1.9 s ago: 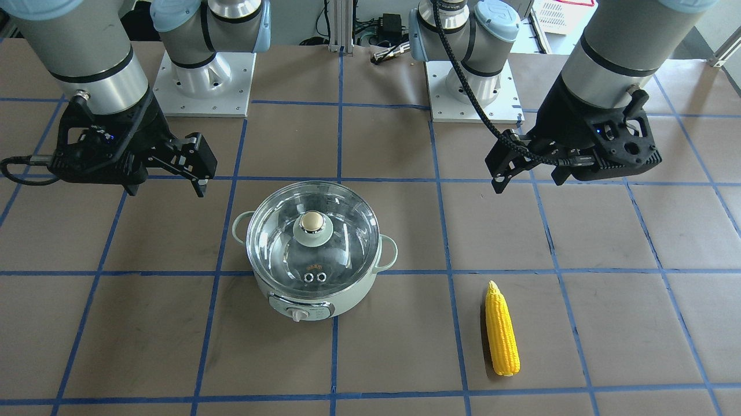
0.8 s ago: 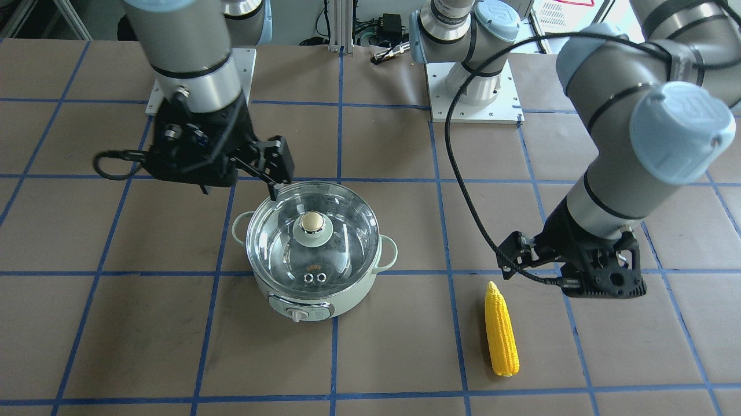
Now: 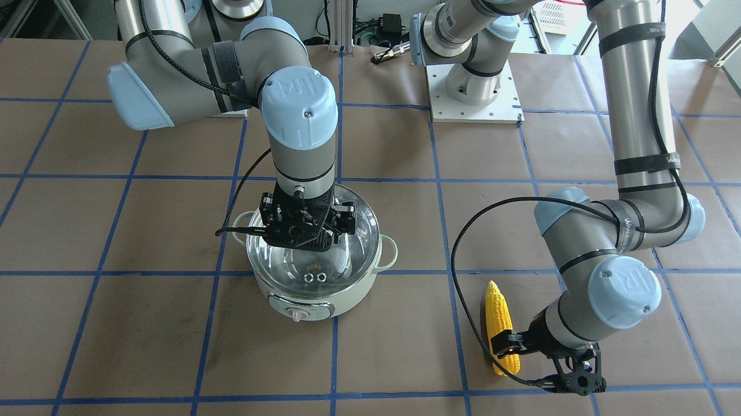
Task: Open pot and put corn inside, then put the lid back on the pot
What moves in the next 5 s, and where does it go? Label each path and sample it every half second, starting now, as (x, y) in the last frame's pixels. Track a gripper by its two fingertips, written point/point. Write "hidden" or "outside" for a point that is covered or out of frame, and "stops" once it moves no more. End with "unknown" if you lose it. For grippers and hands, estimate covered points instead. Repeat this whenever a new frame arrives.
glass pot lid: (314, 237) (314, 237) (313, 236) (284, 227) (209, 203) (154, 182) (108, 163) (99, 158) (94, 156) (95, 155) (129, 169)
yellow corn cob: (501, 329) (501, 329) (501, 324) (500, 303) (469, 267) (387, 253) (319, 244) (313, 248) (309, 251) stops
robot's left gripper: (546, 353)/(501, 354) (519, 352)/(478, 353) (506, 350)/(485, 351) (514, 331)/(497, 333) (477, 280)/(458, 280) (382, 252)/(362, 253) (325, 254)/(305, 254) (322, 260)/(303, 260) (317, 259)/(298, 259) (318, 259)/(293, 260) (327, 245)/(276, 245)
robot's right gripper: (334, 238)/(288, 233) (332, 235)/(290, 230) (327, 234)/(302, 231) (314, 227)/(286, 225) (187, 181)/(154, 180) (122, 153)/(88, 155) (117, 150)/(83, 152) (105, 145)/(69, 146) stops

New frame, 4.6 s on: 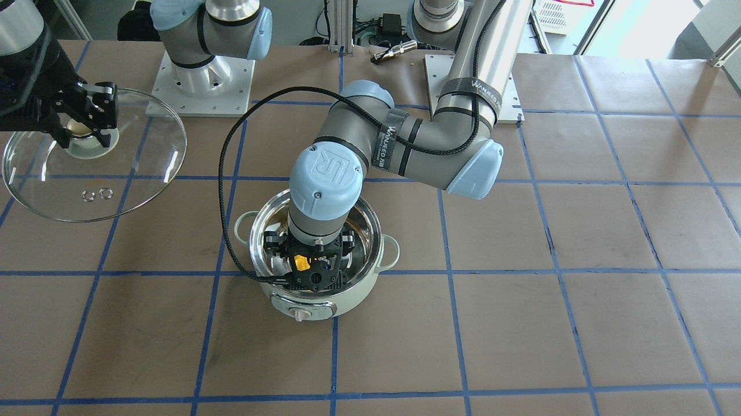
glass pot lid: (95, 155) (138, 172) (180, 190) (223, 207) (264, 220) (305, 232) (309, 235) stops
robot's left gripper: (320, 258)/(289, 258) (329, 241)/(276, 240) (387, 228)/(330, 227) (555, 186)/(493, 191) (550, 158)/(493, 165) (551, 151)/(494, 158) (546, 154)/(488, 157) stops
robot's right gripper: (106, 142)/(70, 142) (108, 141)/(72, 141) (110, 145)/(74, 145) (252, 203)/(221, 200) (317, 228)/(291, 226) (320, 229)/(294, 227) (319, 233)/(294, 231) stops

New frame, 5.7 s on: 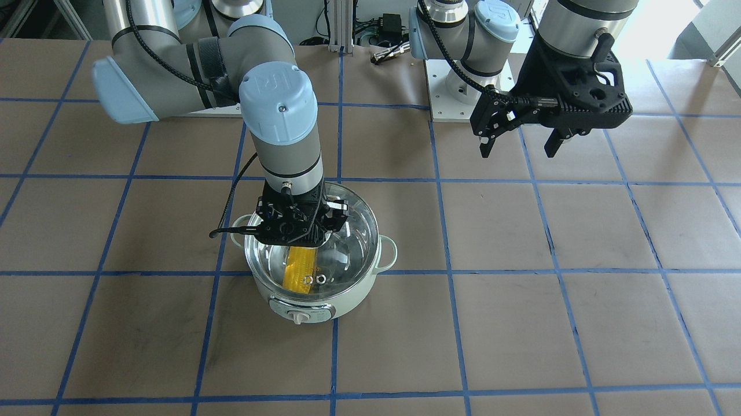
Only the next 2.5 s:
robot's right gripper: (322, 236)/(297, 235) (321, 237)/(296, 235) (318, 239)/(291, 237) (326, 223)/(274, 220) (285, 168)/(227, 164) (241, 154)/(180, 152)

